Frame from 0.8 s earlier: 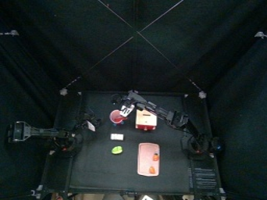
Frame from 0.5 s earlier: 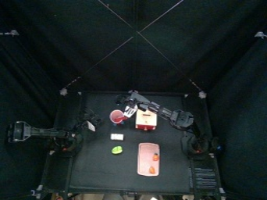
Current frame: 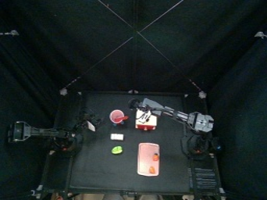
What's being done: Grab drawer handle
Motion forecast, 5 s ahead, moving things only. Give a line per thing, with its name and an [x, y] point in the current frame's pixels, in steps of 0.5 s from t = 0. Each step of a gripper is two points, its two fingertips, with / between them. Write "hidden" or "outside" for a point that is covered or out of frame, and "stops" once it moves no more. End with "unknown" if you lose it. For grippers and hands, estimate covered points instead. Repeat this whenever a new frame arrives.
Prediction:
robot's left gripper: [98, 114]/[104, 119] [98, 115]/[104, 119] [98, 115]/[104, 120] [101, 115]/[105, 122] [105, 122]/[107, 132] [106, 126]/[107, 135] [114, 130]/[114, 140] [125, 118]/[128, 126] [135, 113]/[138, 119] [142, 112]/[146, 118] [145, 110]/[149, 115]
robot's right gripper: [146, 123]/[150, 115] [150, 126]/[154, 118] [155, 129]/[159, 122] [157, 132]/[161, 125] [151, 136]/[154, 130] [153, 139]/[155, 133] [156, 138]/[157, 132] [154, 135]/[156, 131] [154, 132]/[156, 129] stops

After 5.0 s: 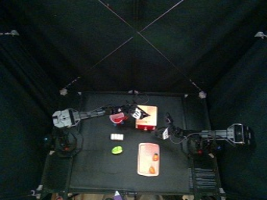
robot's right gripper: [152, 133]/[155, 130] [151, 133]/[155, 129] [149, 134]/[153, 130] [148, 134]/[151, 130] [147, 134]/[151, 131] [150, 138]/[155, 134] [151, 136]/[157, 132] [148, 134]/[154, 131] [143, 134]/[150, 131] [142, 133]/[149, 130] [141, 131]/[149, 129]

